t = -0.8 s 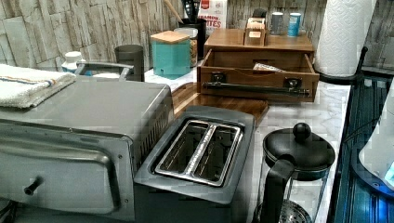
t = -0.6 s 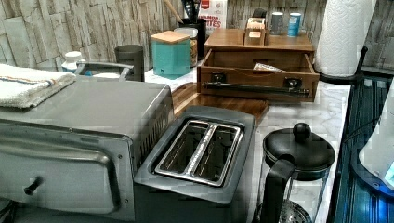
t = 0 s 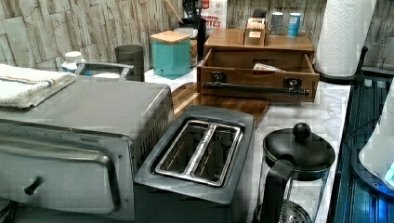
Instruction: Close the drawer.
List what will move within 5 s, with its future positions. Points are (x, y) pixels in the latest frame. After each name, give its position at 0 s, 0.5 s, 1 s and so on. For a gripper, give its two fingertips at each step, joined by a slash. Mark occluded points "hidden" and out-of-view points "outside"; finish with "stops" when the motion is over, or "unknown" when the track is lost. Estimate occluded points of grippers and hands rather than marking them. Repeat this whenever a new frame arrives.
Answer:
black robot gripper: (191, 28)/(195, 28) (181, 42)/(185, 42) (182, 64)/(185, 64) (204, 96)/(206, 95) (239, 113)/(240, 111) (241, 114)/(242, 111) (249, 111)/(250, 109) (252, 101)/(253, 98) (245, 91)/(246, 88) (245, 89)/(246, 86) (247, 84)/(247, 82)

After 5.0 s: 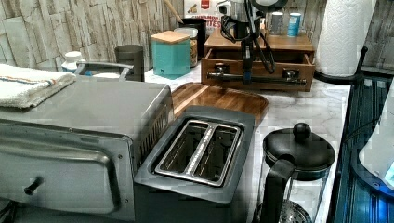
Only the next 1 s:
black robot gripper: (247, 84)/(247, 82) (247, 78)/(248, 76) (248, 73)/(248, 70)

